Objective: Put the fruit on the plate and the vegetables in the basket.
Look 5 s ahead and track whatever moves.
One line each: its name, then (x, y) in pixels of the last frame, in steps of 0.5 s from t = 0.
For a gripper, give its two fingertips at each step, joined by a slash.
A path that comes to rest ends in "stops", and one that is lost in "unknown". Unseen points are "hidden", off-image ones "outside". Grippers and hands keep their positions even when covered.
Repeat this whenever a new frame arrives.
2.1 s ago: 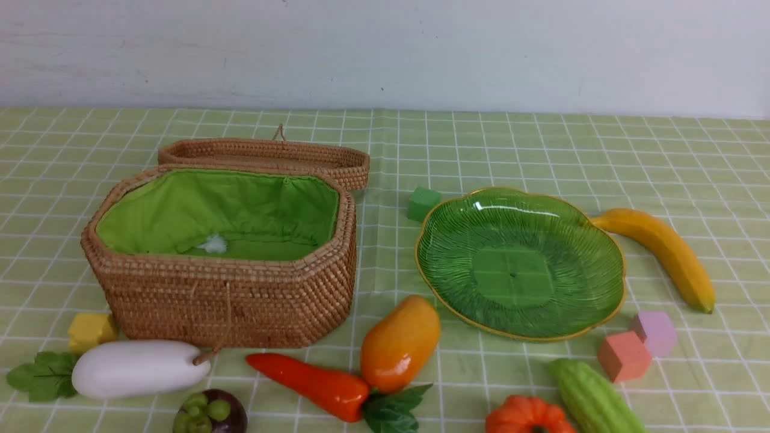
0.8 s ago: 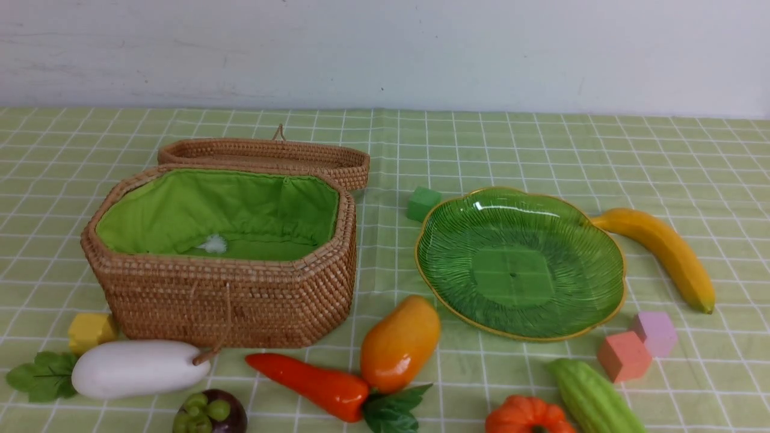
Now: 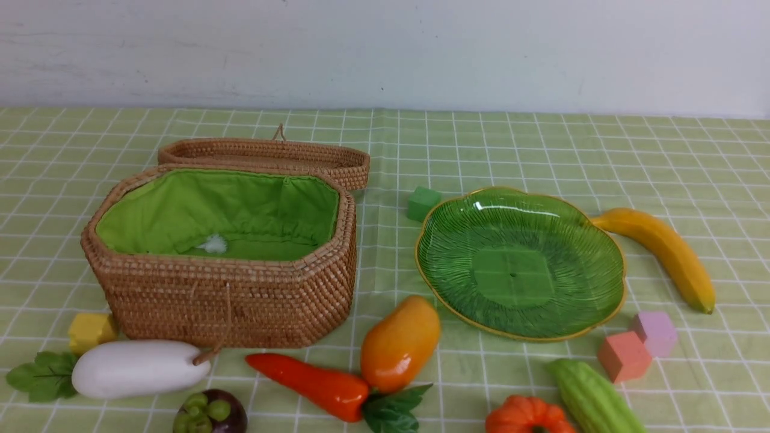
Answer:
purple mangosteen: (211, 417) (211, 417) (211, 417) (211, 417) (211, 417) (211, 417) (211, 417) hidden hidden (178, 423) hidden
robot's left gripper: outside outside outside outside outside (61, 383)/(94, 372) (112, 403)/(193, 407) outside outside (149, 413)/(218, 410) (106, 375)/(181, 367)

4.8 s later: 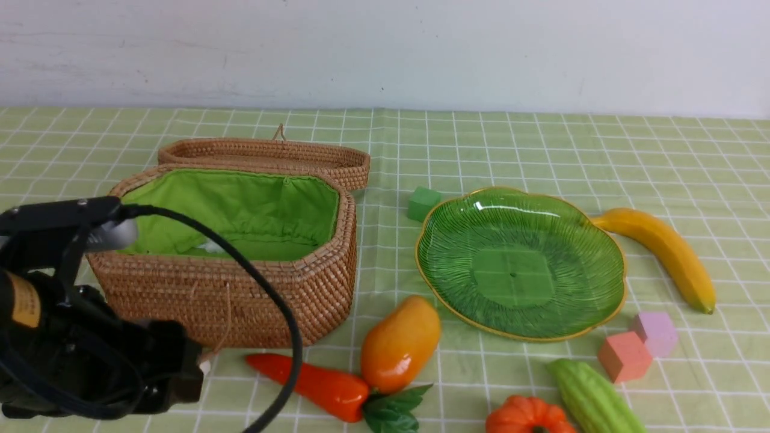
purple mangosteen: hidden hidden hidden (152, 179) (202, 183) (357, 224) (492, 266) (498, 275) (507, 282) (510, 286) (510, 289)
robot's left gripper: (113, 391)/(188, 386) (114, 361)/(188, 348) (161, 281)/(231, 268) (133, 200)/(194, 182) (182, 203)/(236, 188) (384, 199)/(440, 201) (477, 281)/(528, 286) (464, 283)/(525, 288) (470, 258)/(517, 265) (430, 152)/(430, 152) (236, 225)/(236, 225)

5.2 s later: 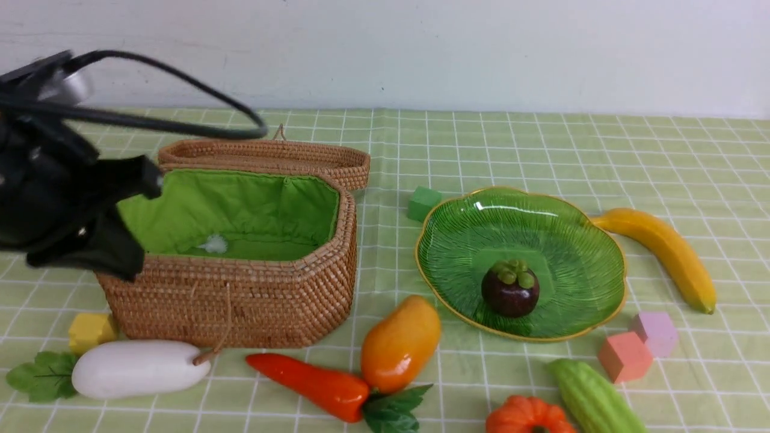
white radish with leaves: (123, 370) (123, 370) (123, 370) (123, 370) (124, 377) (126, 387) (111, 396) (105, 390) (136, 423) (165, 409) (194, 361)
robot's left gripper: (138, 263)/(138, 263) (85, 385)/(103, 376) (85, 348)/(126, 385) (109, 321)/(122, 376) (123, 355)/(133, 408) (131, 371)/(142, 418) (108, 380)/(121, 429) (88, 364)/(104, 422) (126, 408)/outside (159, 394)/outside (196, 331)/(214, 391)

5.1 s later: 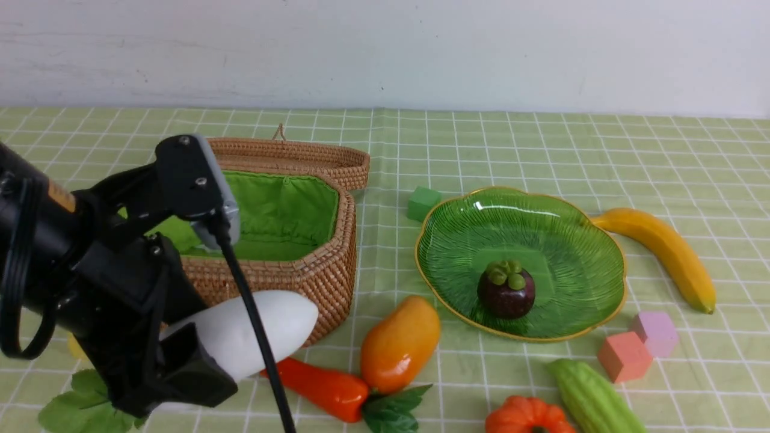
white radish with leaves: (200, 351) (311, 334) (410, 236) (449, 174) (348, 152) (247, 131) (209, 169) (224, 227) (255, 257) stops
robot's left gripper: (202, 330)/(220, 389) (313, 317)/(324, 379) (402, 215)/(427, 260) (478, 167)/(510, 200) (491, 179)/(523, 213) (284, 47)/(326, 76) (199, 194)/(217, 229) (223, 196)/(249, 229) (194, 95)/(251, 110) (172, 260)/(230, 248) (308, 424)/(354, 391)

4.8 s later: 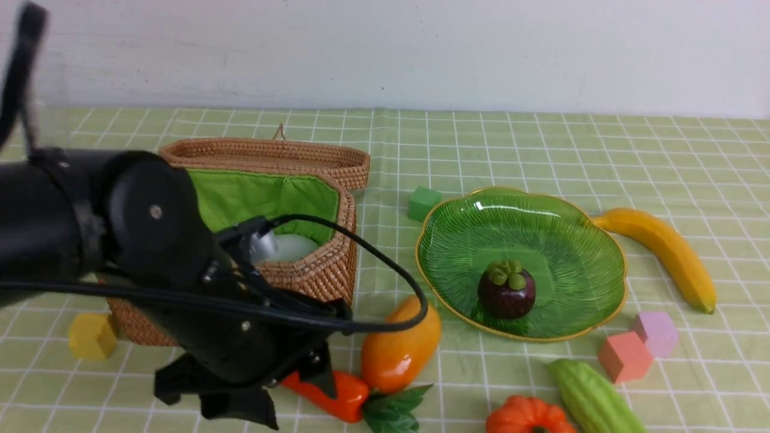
red-orange carrot with leaves: (334, 390) (346, 382) (331, 385) (328, 386) (327, 388) (304, 419) (279, 413) (228, 317) (161, 184) (200, 196) (220, 233)
robot's left gripper: (269, 409)/(325, 388) (322, 423)/(359, 383) (292, 399)/(332, 359) (294, 395)/(327, 353) (294, 406)/(327, 366) (284, 429)/(317, 409) outside (240, 278)/(251, 316) (166, 169)/(179, 203) (209, 184)/(217, 214) (211, 179)/(223, 226)

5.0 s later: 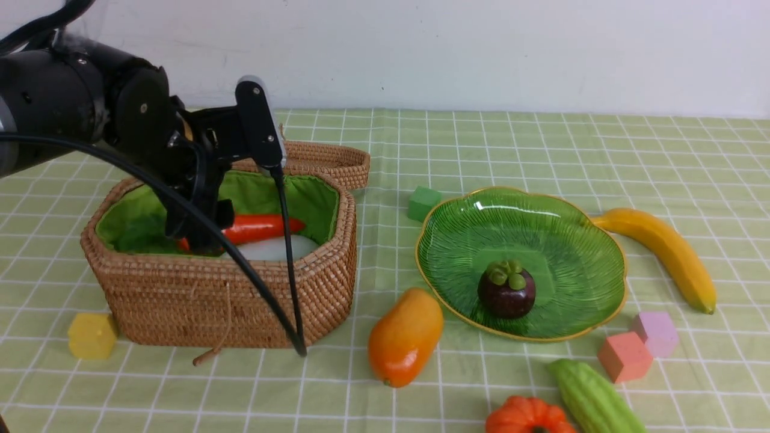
orange mango: (407, 337) (407, 337) (407, 337) (407, 337) (409, 338) (425, 300) (501, 193) (504, 208) (492, 229) (510, 236) (506, 235)
robot's left gripper: (211, 179)/(223, 226) (281, 176)/(321, 223) (419, 262)/(475, 288) (400, 288)/(457, 318) (393, 321)/(444, 351) (401, 289)/(447, 321) (492, 178)/(538, 205) (493, 192)/(539, 214) (475, 208)/(526, 235) (409, 118)/(417, 121) (272, 148)/(272, 148)

